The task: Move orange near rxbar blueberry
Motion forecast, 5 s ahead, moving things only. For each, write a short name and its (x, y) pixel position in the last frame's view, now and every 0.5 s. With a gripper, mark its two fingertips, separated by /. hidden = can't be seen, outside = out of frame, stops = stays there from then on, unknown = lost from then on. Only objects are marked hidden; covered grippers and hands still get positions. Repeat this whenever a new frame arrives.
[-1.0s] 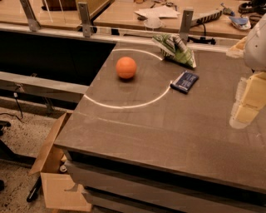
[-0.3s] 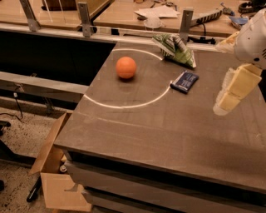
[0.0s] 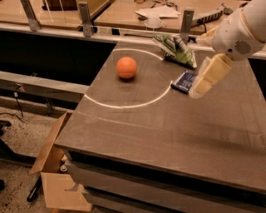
orange: (126, 68) (126, 68) (126, 68) (126, 68) (126, 68) (126, 68) (126, 68) (127, 64) (127, 61) (144, 46) (165, 41)
robot gripper: (194, 94)/(198, 41) (171, 80)/(181, 33) (168, 79)/(181, 32) (151, 75)/(171, 33) (138, 76)/(158, 40) (128, 77)/(144, 50) (121, 75)/(133, 58) (122, 71)/(132, 57) (123, 67)/(131, 55) (139, 52)/(148, 40) (159, 47)/(169, 35)

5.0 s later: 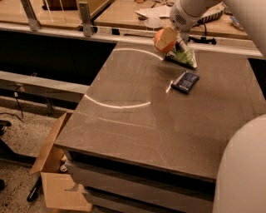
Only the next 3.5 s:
orange: (165, 41) (168, 54) (168, 64) (168, 68) (168, 68) (169, 69) stops
robot gripper: (159, 47)/(169, 35) (163, 58)/(172, 48) (163, 68)/(172, 57) (162, 72)/(172, 60) (162, 74)/(173, 59) (173, 69)/(183, 57) (184, 65)/(192, 54) (192, 62)/(199, 52)

